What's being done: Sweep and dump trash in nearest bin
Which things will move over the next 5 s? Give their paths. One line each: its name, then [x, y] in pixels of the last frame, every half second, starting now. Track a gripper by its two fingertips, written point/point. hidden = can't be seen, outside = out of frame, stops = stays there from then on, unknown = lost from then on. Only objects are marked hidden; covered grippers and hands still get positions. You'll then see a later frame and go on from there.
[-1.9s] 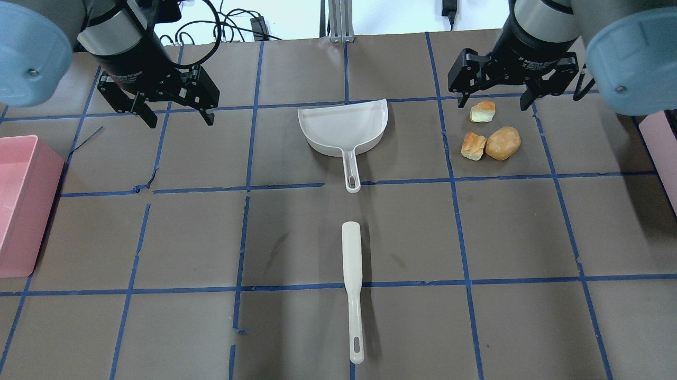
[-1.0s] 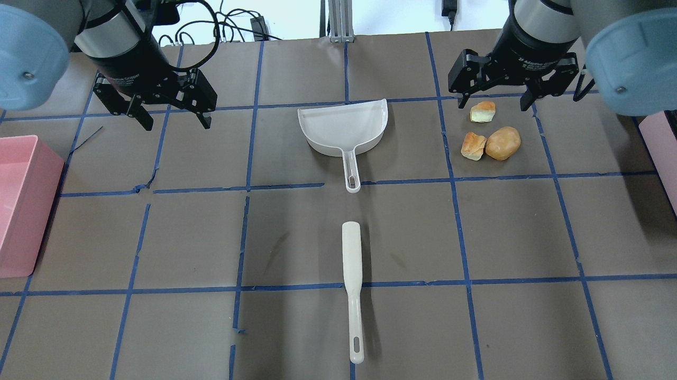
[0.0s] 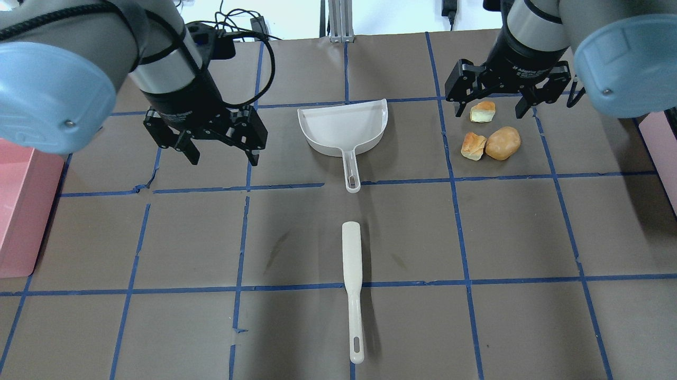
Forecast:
robot's left gripper: [200, 162]/[254, 163] [258, 223]/[309, 226] [292, 274]/[341, 281] [310, 303]/[360, 311] [322, 323]/[369, 326] [338, 325]/[383, 324] [341, 336]/[386, 332] [336, 345]/[382, 343] [337, 346]/[378, 344] [350, 342]/[364, 342] [346, 345]/[360, 344]

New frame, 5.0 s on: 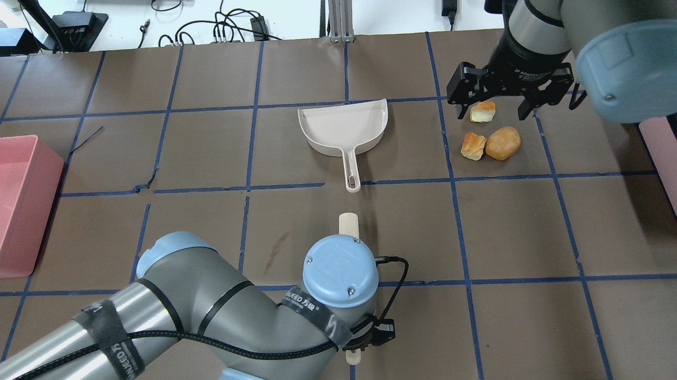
white hand brush: [351, 287] [339, 300] [321, 286] [278, 243] [213, 205] [196, 195] [189, 191] [190, 190] [193, 190] [195, 190] [208, 183]
white dustpan: [344, 134] [344, 134] [344, 134] [344, 134] [344, 134] [344, 134] [344, 134] [343, 134] [343, 134] [342, 133] [365, 122]
robot's left gripper: [346, 345]/[360, 344] [333, 364]/[349, 363] [318, 356]/[335, 355] [268, 298]/[284, 296] [199, 260]/[215, 258] [177, 250]/[193, 247] [168, 243]/[185, 240] [168, 243]/[185, 240] [173, 240]/[189, 237] [176, 242]/[192, 240] [177, 244]/[194, 241]
robot's right gripper: [462, 114]/[518, 115] [461, 115]/[518, 116] [450, 116]/[505, 118] [402, 122]/[452, 123] [353, 155]/[397, 154] [333, 179]/[371, 174] [331, 172]/[368, 167] [332, 171]/[371, 167] [337, 173]/[371, 170] [346, 173]/[360, 172] [353, 163]/[366, 161]

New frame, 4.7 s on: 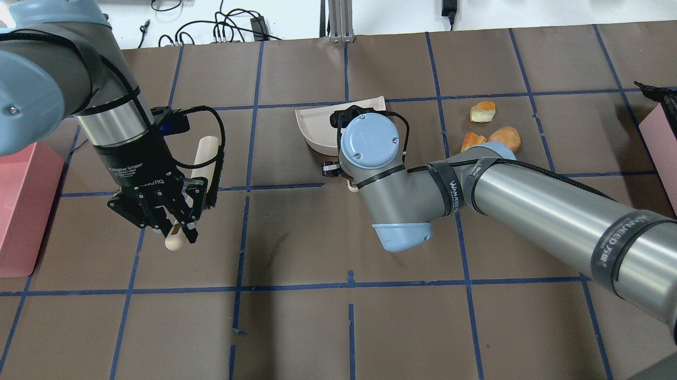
white hand brush: [197, 190] [217, 178] [249, 165] [315, 148] [386, 128] [440, 128] [472, 142] [496, 151] [510, 153] [524, 154] [513, 142]
white dustpan: [342, 133] [383, 115] [434, 99] [513, 99] [583, 112] [595, 127] [586, 128] [578, 125] [571, 127] [565, 128] [561, 128]
pale bread piece: [482, 111] [482, 111] [482, 111] hidden [482, 111] [483, 111] [480, 109] [481, 108] [497, 110] [512, 112] [517, 110]
robot's left gripper: [177, 243]/[193, 240] [179, 242]/[195, 240] [227, 216]/[241, 216] [306, 197]/[320, 197] [380, 173]/[393, 173] [430, 170]/[442, 170] [455, 189]/[467, 189] [481, 206]/[493, 207] [500, 205]/[513, 207] [514, 203]/[527, 208] [527, 198]/[540, 202]
robot's right gripper: [346, 172]/[360, 171] [373, 152]/[387, 149] [467, 127]/[480, 122] [587, 124]/[596, 115] outside outside [666, 104]/[659, 93] [647, 109]/[642, 98] [641, 115]/[635, 105] [636, 119]/[631, 109] [635, 120]/[630, 109]

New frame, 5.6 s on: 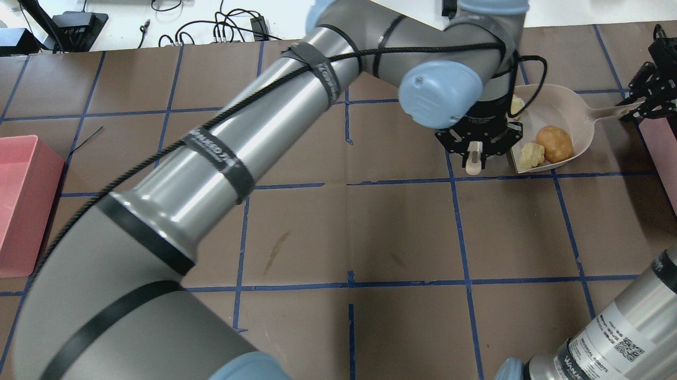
white hand brush: [480, 116] [390, 160] [367, 204] [355, 248] [351, 272] [351, 281] [346, 292] [347, 297] [350, 302] [352, 303] [358, 303]
white dustpan: [560, 127] [573, 96] hidden hidden hidden hidden hidden hidden hidden hidden [674, 146]
pale bread piece: [513, 106] [532, 69] hidden hidden hidden hidden hidden hidden hidden hidden hidden
orange-crusted bread piece: [532, 155] [545, 122] hidden hidden hidden hidden hidden hidden hidden hidden hidden
round brown bun: [553, 144] [571, 116] hidden hidden hidden hidden hidden hidden hidden hidden hidden
robot's left gripper: [464, 166]/[479, 167] [378, 210]/[393, 208] [352, 262]/[366, 259] [337, 314]/[351, 311] [344, 328]/[359, 329] [342, 336]/[356, 337] [338, 348]/[352, 348] [340, 353]/[354, 352] [343, 358]/[358, 358] [343, 360]/[358, 359] [333, 359]/[369, 358]
robot's right gripper: [628, 117]/[623, 106] [642, 108]/[639, 97] outside outside outside outside outside outside outside outside outside

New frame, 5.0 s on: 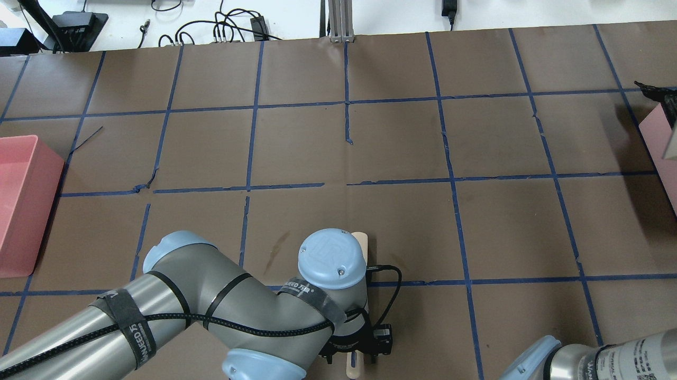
white dustpan: [674, 146] [635, 108] [580, 100] [512, 86] [441, 103] [375, 123] [345, 135] stops
robot's left gripper: [333, 359]/[369, 358] [337, 346]/[386, 344] [319, 285]/[370, 285] [230, 209]/[281, 212] [128, 144]/[185, 142] [98, 122]/[158, 119] [103, 119]/[161, 116] [105, 121]/[163, 118] [106, 122]/[164, 119] [105, 124]/[163, 121] [110, 131]/[167, 128]
robot's right gripper: outside outside [647, 140]/[659, 135] [553, 115]/[568, 114] [474, 131]/[490, 130] [391, 149]/[406, 147] [355, 164]/[369, 161] [353, 165]/[367, 163] stops

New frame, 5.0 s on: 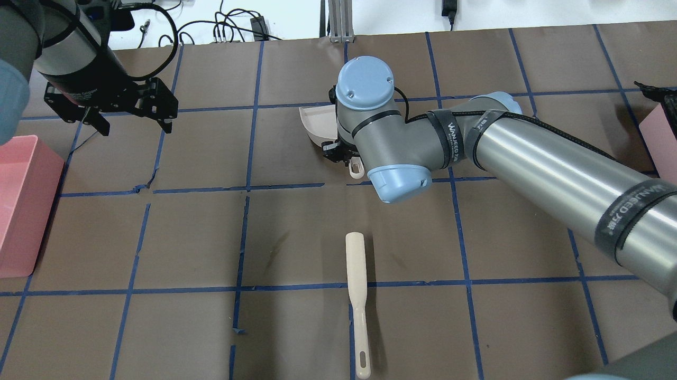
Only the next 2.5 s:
robot's right gripper: [348, 162]/[362, 161] [339, 161]/[371, 158] [347, 134]/[389, 132] [429, 107]/[484, 108] [457, 113]/[516, 115] [472, 115]/[533, 113]

